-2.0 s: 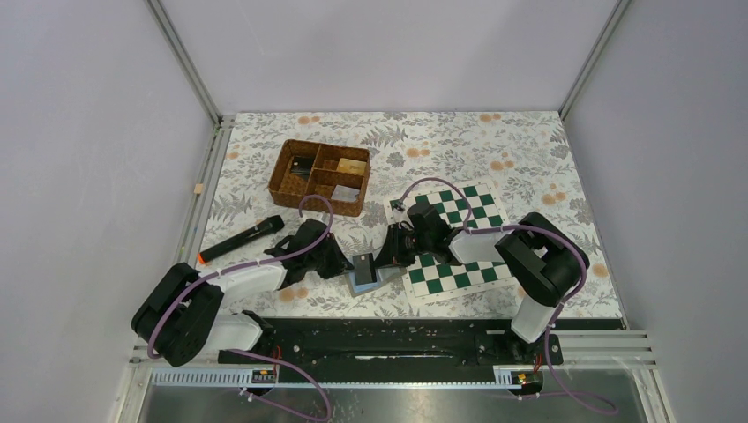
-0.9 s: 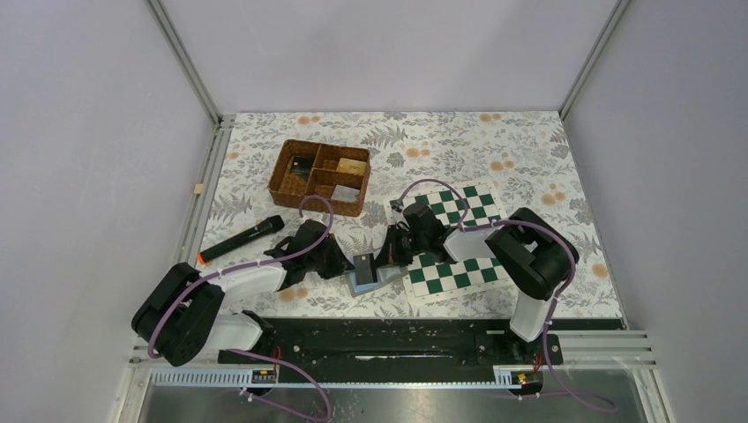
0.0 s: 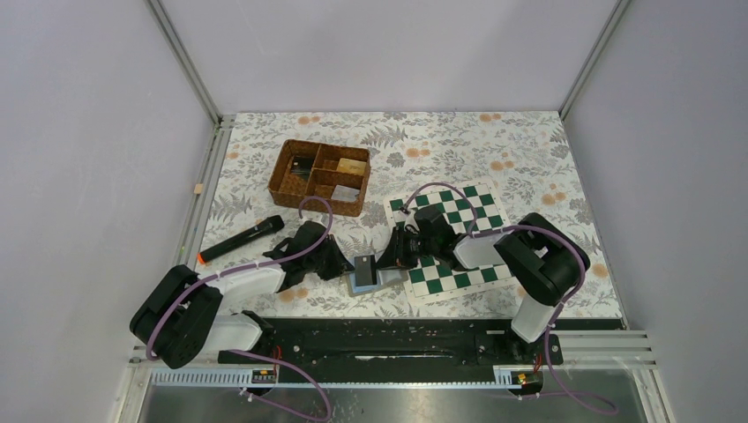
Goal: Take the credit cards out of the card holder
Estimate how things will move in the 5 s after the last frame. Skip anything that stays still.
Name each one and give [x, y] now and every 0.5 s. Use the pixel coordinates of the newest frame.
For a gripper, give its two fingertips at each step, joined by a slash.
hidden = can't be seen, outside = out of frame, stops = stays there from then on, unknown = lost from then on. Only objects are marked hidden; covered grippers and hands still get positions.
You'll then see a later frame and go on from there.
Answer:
black credit card: [366, 270] [366, 270] [365, 271] [367, 271] [370, 271] [379, 269] [389, 268] [384, 261] [378, 257] [376, 263] [377, 271]
robot's left gripper: [354, 270]/[354, 270] [355, 270]/[355, 270] [354, 270]/[354, 270] [355, 270]/[355, 270] [357, 270]/[357, 270] [357, 270]/[357, 270] [353, 274]/[353, 274] [344, 276]/[352, 273] [355, 265]/[365, 261] [357, 260]/[370, 259] [362, 267]/[370, 268]
robot's right gripper: [376, 265]/[378, 266] [373, 270]/[375, 270] [369, 269]/[373, 271] [374, 271]/[374, 271] [379, 270]/[379, 270] [386, 269]/[386, 269] [396, 267]/[396, 267] [394, 260]/[394, 260] [385, 256]/[385, 256] [383, 261]/[383, 261] [384, 270]/[384, 270]

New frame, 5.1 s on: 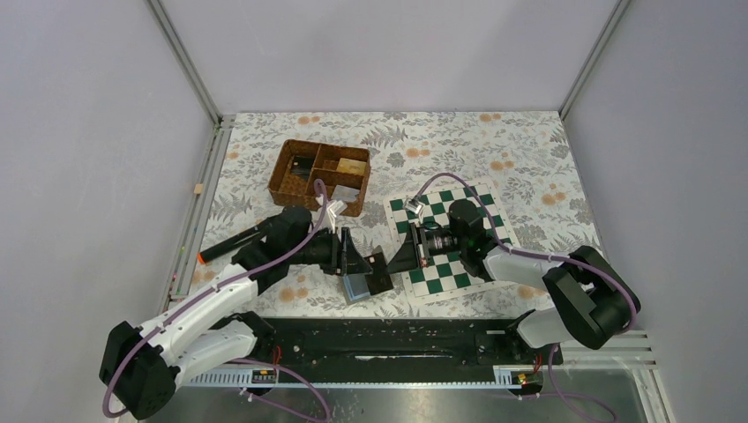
black credit card: [378, 273] [376, 276] [375, 280] [375, 280] [347, 218] [341, 185] [344, 182] [347, 182] [347, 185] [346, 183] [330, 165]
robot's left gripper: [364, 268]/[372, 269] [372, 267]/[377, 268] [374, 266]/[375, 267] [374, 263]/[374, 263] [339, 207]/[339, 207] [329, 174]/[329, 174] [331, 170]/[331, 170] [338, 172]/[338, 172] [339, 176]/[339, 176] [339, 177]/[339, 177] [315, 151]/[315, 151]
robot's right gripper: [384, 270]/[384, 270] [384, 273]/[384, 273] [383, 277]/[383, 277] [382, 278]/[382, 278] [391, 255]/[399, 253] [399, 254]/[413, 253] stops

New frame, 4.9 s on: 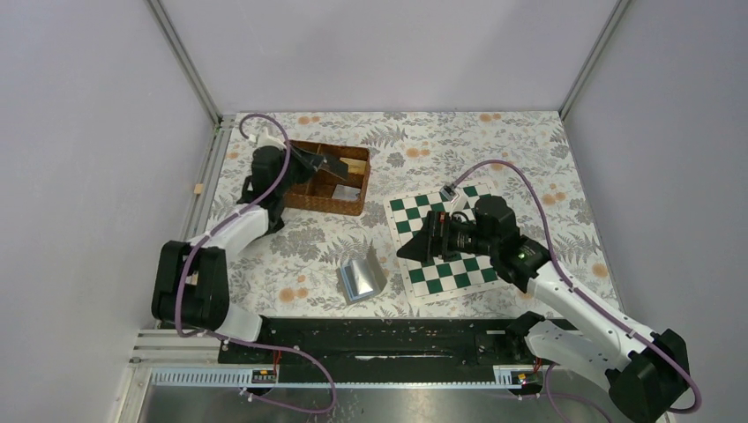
black credit card: [334, 166] [296, 155] [299, 158] [301, 161] stops
robot's left gripper: [322, 156]/[322, 156] [282, 143]/[282, 143] [287, 144]/[287, 144] [293, 148]/[293, 148] [293, 149]/[295, 147] [290, 149]/[294, 146] [322, 171]/[327, 169] [342, 265]/[346, 263] [342, 270]/[345, 269] [337, 284]/[339, 283] [343, 274]/[345, 273]
robot's right gripper: [398, 252]/[414, 250] [402, 239]/[421, 234] [399, 234]/[420, 230] [397, 228]/[419, 225] [398, 225]/[419, 221] [399, 224]/[421, 220] [392, 245]/[409, 243] [354, 278]/[362, 276] [353, 278]/[372, 273] [359, 281]/[384, 272] [368, 276]/[375, 274]

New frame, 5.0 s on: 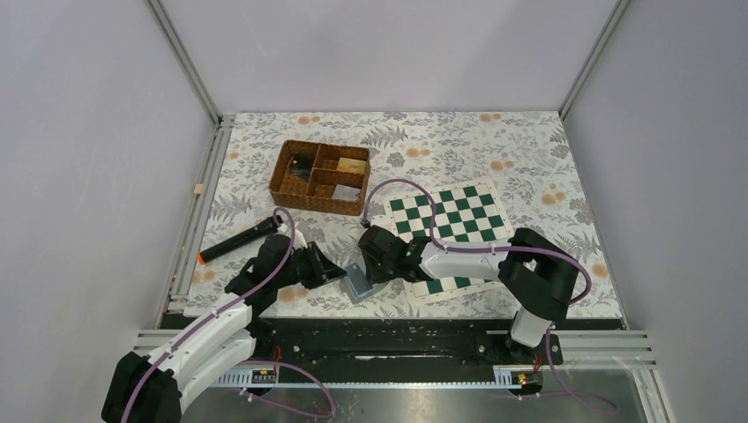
robot's right gripper: [368, 276]/[374, 274] [367, 277]/[368, 277] [366, 280]/[367, 280] [363, 272]/[371, 271] [350, 287]/[376, 277] stops

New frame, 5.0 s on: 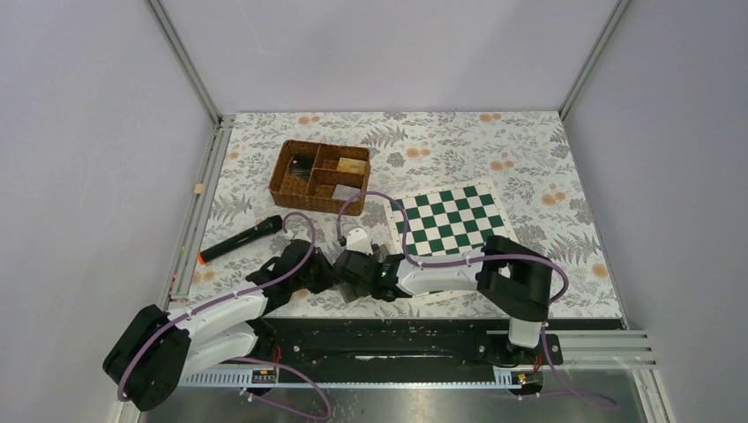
grey card holder with clear sleeves: [363, 283] [363, 282] [363, 277] [362, 274] [360, 268] [357, 266] [354, 267] [355, 270] stops
robot's left gripper: [344, 278]/[344, 278] [344, 278]/[344, 278] [344, 278]/[344, 278] [344, 278]/[344, 278] [343, 278]/[343, 278] [337, 278]/[337, 278] [329, 272]/[329, 272] [353, 263]/[356, 262] [349, 271]/[352, 269] [345, 274]/[349, 272] [343, 273]/[347, 272]
robot's right gripper: [351, 286]/[373, 275] [355, 285]/[377, 273] [360, 278]/[382, 267] [368, 268]/[389, 258] [374, 260]/[397, 251] [372, 257]/[391, 251] [374, 261]/[374, 261] [373, 264]/[373, 264] [374, 270]/[388, 272] [373, 253]/[378, 253] [362, 268]/[367, 267]

